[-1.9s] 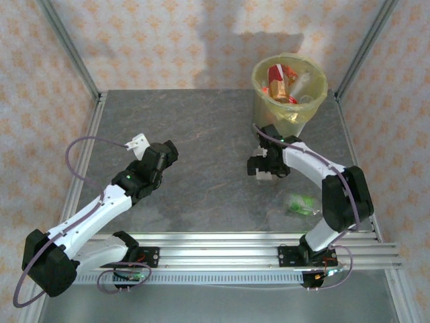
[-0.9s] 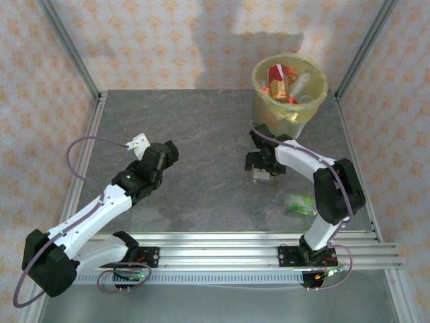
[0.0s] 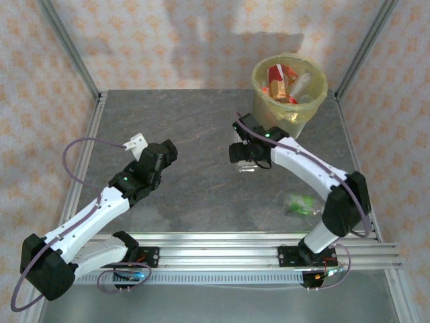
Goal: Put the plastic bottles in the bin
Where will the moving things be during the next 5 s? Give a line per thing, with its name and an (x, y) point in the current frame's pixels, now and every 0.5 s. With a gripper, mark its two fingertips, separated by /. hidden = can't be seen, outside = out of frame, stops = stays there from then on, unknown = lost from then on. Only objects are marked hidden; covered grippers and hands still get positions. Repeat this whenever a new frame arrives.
clear bottle with white label: (245, 151) (257, 91) (292, 61) (299, 65) (297, 76) (295, 82) (295, 85) (293, 86) (289, 79) (297, 88) (298, 89)
robot's right gripper: (237, 155)/(257, 154) (250, 102)/(274, 101) (276, 73)/(300, 74) (284, 71)/(306, 74) (287, 82)/(313, 89) (292, 70)/(319, 81) (298, 78)/(310, 82) (305, 84)/(314, 88) (296, 73)/(307, 78) (302, 72)/(317, 79) (303, 105)/(325, 116)

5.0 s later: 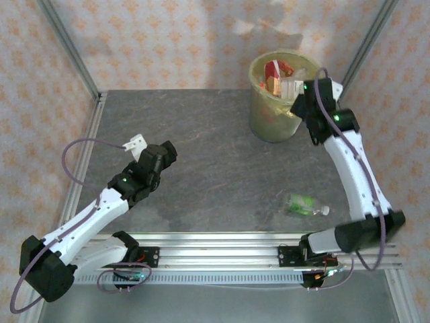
robot's right gripper: (303, 104)/(325, 115) (311, 167)/(332, 187) (302, 196)/(318, 219) (300, 196)/(315, 218) (297, 191)/(312, 212) (296, 182)/(310, 202) (291, 185)/(302, 198) (289, 170)/(298, 177) (276, 116)/(289, 119) (264, 69)/(277, 67) (269, 67)/(282, 64)

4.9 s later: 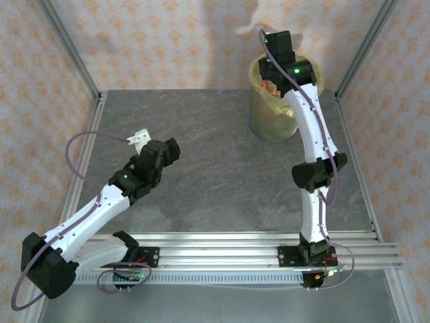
robot's left gripper: (146, 153)/(170, 142) (147, 153)/(171, 142) (147, 153)/(171, 142) (148, 152)/(171, 141) (147, 152)/(171, 141) (147, 153)/(170, 142) (145, 152)/(169, 141) (143, 152)/(167, 141) (129, 151)/(154, 139) (108, 158)/(134, 143) (105, 163)/(131, 152)
robot's right gripper: (268, 66)/(281, 63) (264, 72)/(277, 69) (259, 74)/(280, 68) (260, 71)/(277, 67) (262, 72)/(273, 69) (265, 73)/(276, 70) (260, 79)/(280, 73) (258, 71)/(286, 64) (287, 93)/(319, 97) (302, 152)/(329, 161) (306, 167)/(330, 178)

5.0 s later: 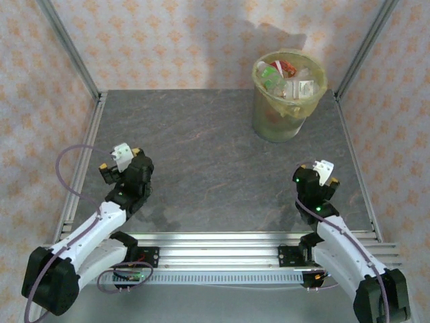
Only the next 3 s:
robot's left gripper: (105, 163)/(130, 151) (115, 159)/(139, 152) (121, 156)/(144, 151) (124, 153)/(147, 149) stops
robot's right gripper: (306, 167)/(330, 178) (306, 160)/(329, 169) (300, 154)/(323, 162) (295, 151)/(317, 157) (293, 144)/(315, 151) stops

